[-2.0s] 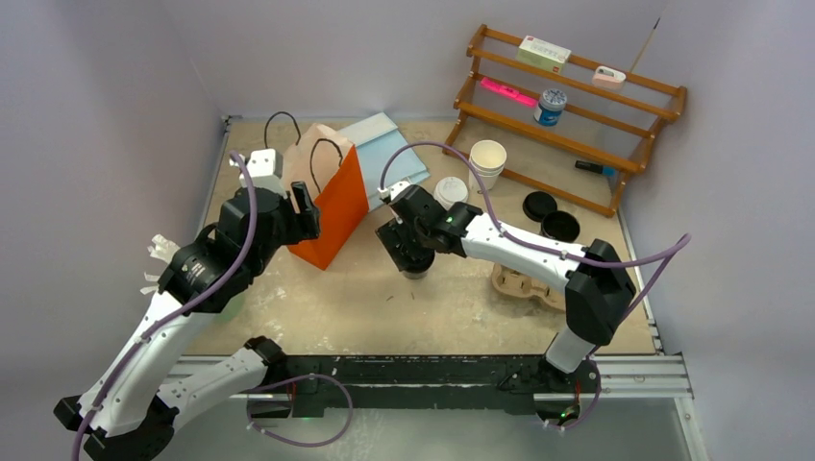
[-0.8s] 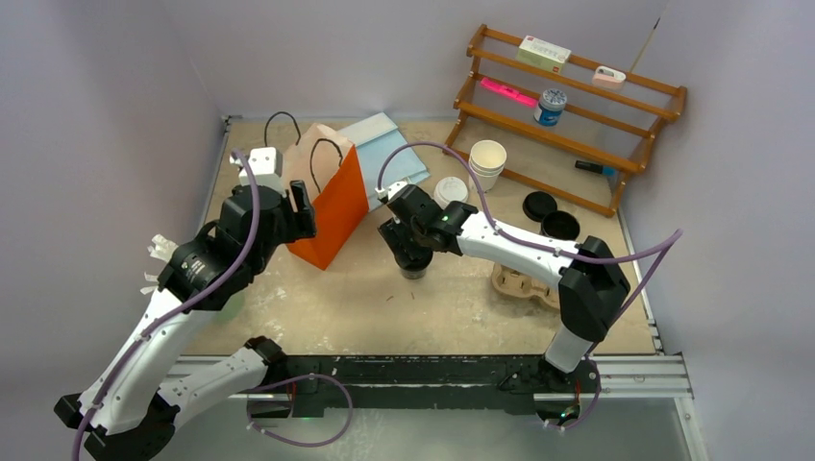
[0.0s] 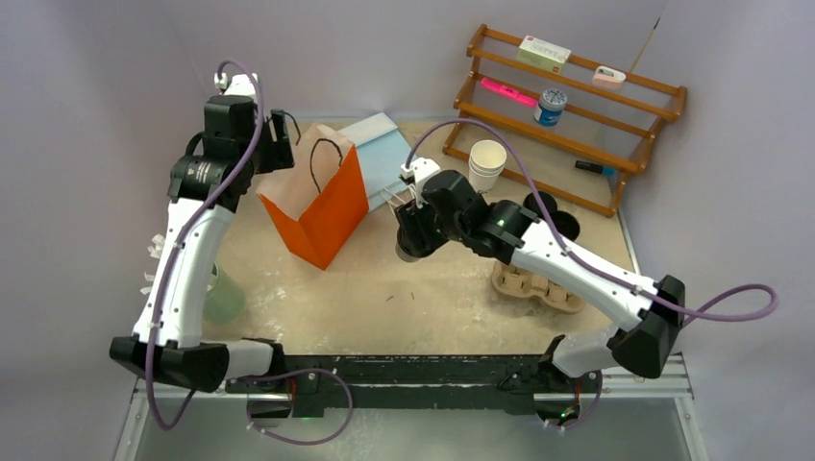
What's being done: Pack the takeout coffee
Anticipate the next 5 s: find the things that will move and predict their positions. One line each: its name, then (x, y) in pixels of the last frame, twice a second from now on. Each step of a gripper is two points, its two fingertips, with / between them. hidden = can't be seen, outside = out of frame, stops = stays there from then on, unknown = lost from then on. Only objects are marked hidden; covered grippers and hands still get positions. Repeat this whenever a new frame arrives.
orange paper bag: (316, 197) (319, 198) (328, 203) (344, 214) (359, 225) (369, 232) (369, 232) (369, 232) (369, 232) (371, 232) (399, 236)
black lidded coffee cup: (413, 243) (418, 238) (428, 233) (444, 225) (460, 216) (454, 203) (425, 191) (418, 189) (431, 205) (431, 214) (424, 197)
robot's left gripper: (251, 155)/(286, 151) (275, 164)/(281, 163) (313, 171)/(315, 171) (361, 199)/(363, 198) (351, 215)/(374, 206) (312, 185)/(329, 184) (356, 192)/(371, 195) (347, 172)/(372, 176) (341, 188)/(367, 191) (330, 194)/(350, 196) (365, 206)/(367, 206)
robot's right gripper: (406, 239)/(430, 223) (413, 237)/(438, 220) (424, 230)/(451, 214) (449, 217)/(479, 204) (475, 199)/(509, 189) (456, 204)/(487, 194) (417, 183)/(444, 170) (420, 183)/(448, 171) (451, 210)/(476, 199) (439, 214)/(463, 201) (436, 191)/(460, 179)

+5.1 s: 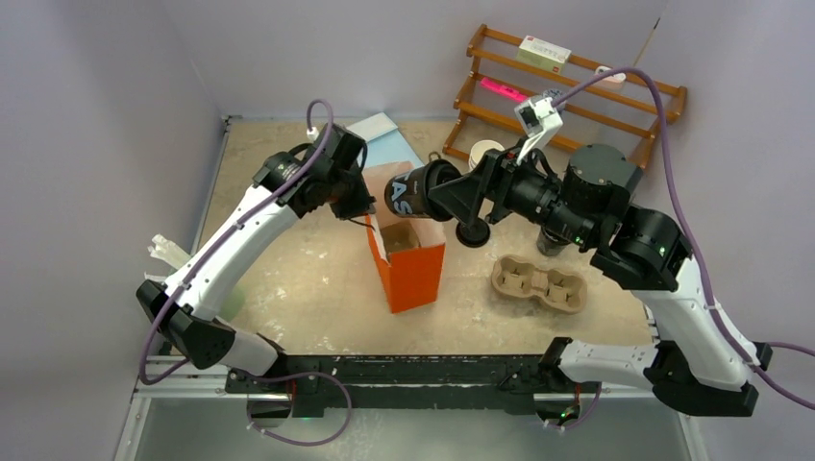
orange paper bag: (406, 237) (424, 251) (428, 250) (426, 250) (425, 250) (423, 250) (423, 250) (424, 250) (425, 243) stops
black lidded coffee cup: (422, 192) (442, 206) (448, 204) (442, 205) (437, 207) (431, 209) (432, 222) (438, 225) (434, 233) (428, 242) hidden
robot's left gripper: (372, 210)/(374, 209) (391, 228)/(413, 216) (401, 218)/(425, 206) (400, 218)/(416, 209) (374, 130)/(390, 122) (389, 158)/(410, 164) (408, 162)/(422, 178) (417, 172)/(425, 185) (417, 175)/(418, 177) (416, 176)/(417, 178) (414, 185)/(415, 186)
robot's right gripper: (434, 188)/(458, 176) (450, 200)/(477, 192) (456, 201)/(484, 196) (466, 201)/(494, 197) (465, 197)/(494, 193) (437, 203)/(465, 196) (433, 215)/(463, 209) (436, 216)/(468, 213) (423, 225)/(456, 218) (425, 239)/(456, 225) (417, 258)/(446, 241)

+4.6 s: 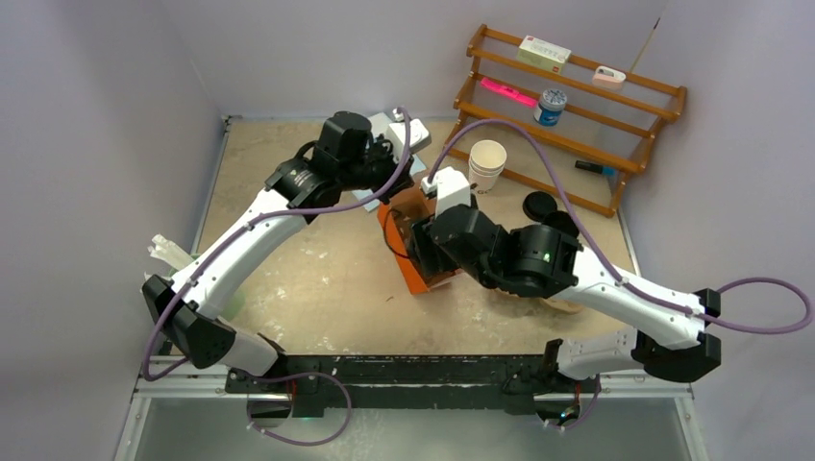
orange paper bag: (420, 239) (428, 237) (434, 241) (434, 242) (434, 244) (435, 245) (436, 245) (440, 244) (443, 243) (437, 237) (437, 236)
robot's left gripper: (413, 181)/(414, 183) (416, 185)/(417, 186) (423, 190)/(424, 192) (429, 187)/(430, 189) (432, 195)/(433, 196) (433, 194)/(434, 196) stops
robot's right gripper: (419, 247)/(450, 231) (417, 258)/(445, 241) (425, 250)/(453, 236) (425, 261)/(452, 247) (421, 259)/(447, 245) (424, 256)/(450, 242) (422, 260)/(447, 245) (424, 253)/(450, 238) (435, 257)/(461, 242) stops

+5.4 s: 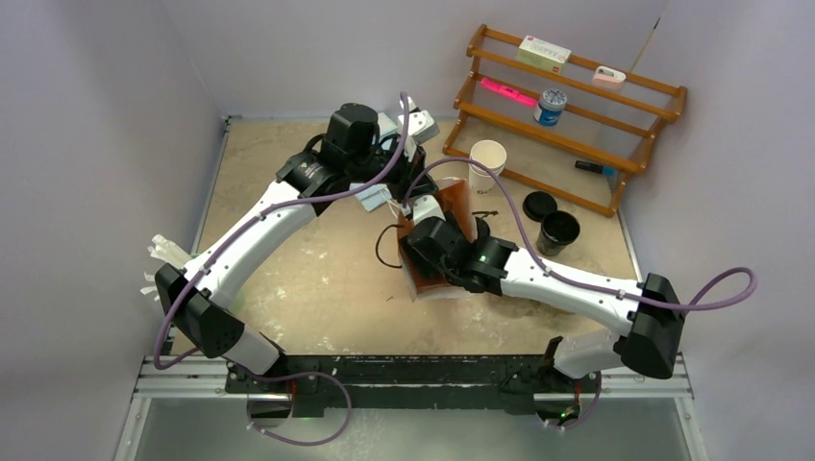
robot's left gripper: (438, 188)/(439, 189) (441, 185)/(442, 187) (442, 183)/(443, 185) (416, 185)/(417, 186) (418, 188)/(419, 189) (417, 187)/(418, 188) (419, 189)/(420, 191) stops
robot's right gripper: (422, 258)/(446, 242) (429, 259)/(453, 243) (433, 257)/(458, 241) (435, 247)/(463, 233) (435, 235)/(463, 222) (435, 230)/(464, 218) (448, 242)/(476, 229) (439, 247)/(465, 234) (438, 252)/(463, 239) (438, 252)/(463, 239) (435, 261)/(460, 246)

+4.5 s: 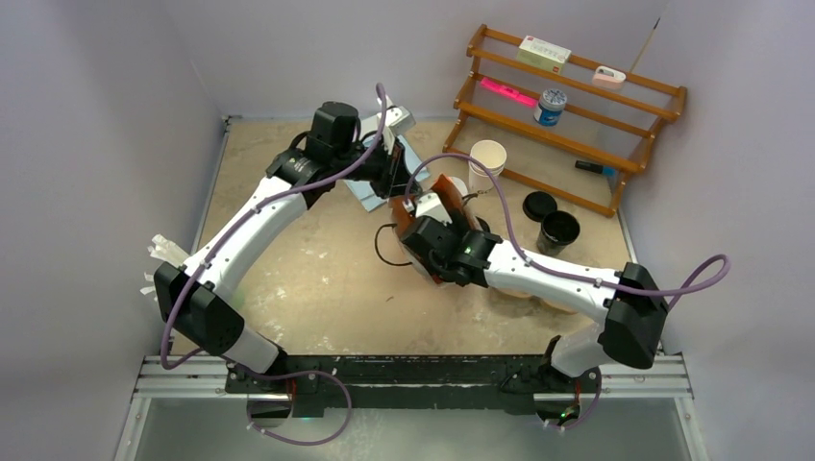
orange paper bag: (436, 232) (442, 239) (444, 249) (444, 255) (444, 256) (444, 257) (443, 257) (441, 256) (441, 255) (441, 254) (421, 244)
black lidded coffee cup: hidden hidden hidden hidden hidden hidden hidden hidden (449, 280) (448, 283) (436, 266)
robot's left gripper: (422, 189)/(423, 190) (423, 190)/(424, 191) (420, 200)/(421, 201) (419, 199)/(420, 199) (421, 198)/(422, 199) (418, 197)/(419, 198) (418, 194)/(419, 195) (417, 199)/(418, 200) (415, 194)/(417, 194) (423, 198)/(424, 199) (398, 192)/(399, 193)
robot's right gripper: (437, 252)/(463, 239) (435, 262)/(460, 247) (435, 280)/(460, 264) (432, 282)/(456, 267) (428, 280)/(451, 267) (428, 278)/(453, 264) (430, 279)/(463, 259) (425, 263)/(460, 243) (414, 230)/(439, 215) (401, 210)/(418, 197) (419, 179)/(433, 173)

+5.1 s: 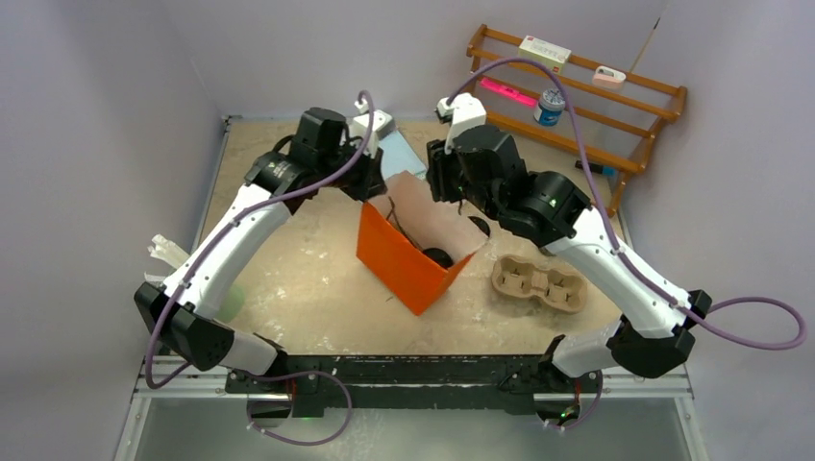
orange paper bag: (418, 242) (352, 210) (319, 184) (310, 195) stops
black lidded coffee cup: (434, 264) (372, 232) (343, 201) hidden hidden hidden hidden hidden hidden hidden hidden
robot's left gripper: (386, 188)/(387, 189) (312, 161)/(314, 162) (274, 141)/(276, 141) (244, 149)/(267, 145) (254, 105)/(277, 102) (457, 155)/(465, 158) (483, 173)/(495, 178) (487, 182)/(501, 187) (491, 189)/(503, 194) (498, 200)/(507, 203) (509, 219)/(517, 221)
robot's right gripper: (429, 172)/(445, 167) (472, 181)/(490, 181) (517, 199)/(533, 202) (529, 202)/(541, 205) (539, 206)/(549, 210) (550, 205)/(555, 208) (541, 211)/(546, 213) (543, 215)/(547, 217) (546, 218)/(546, 218) (541, 219)/(541, 219) (538, 216)/(544, 219)

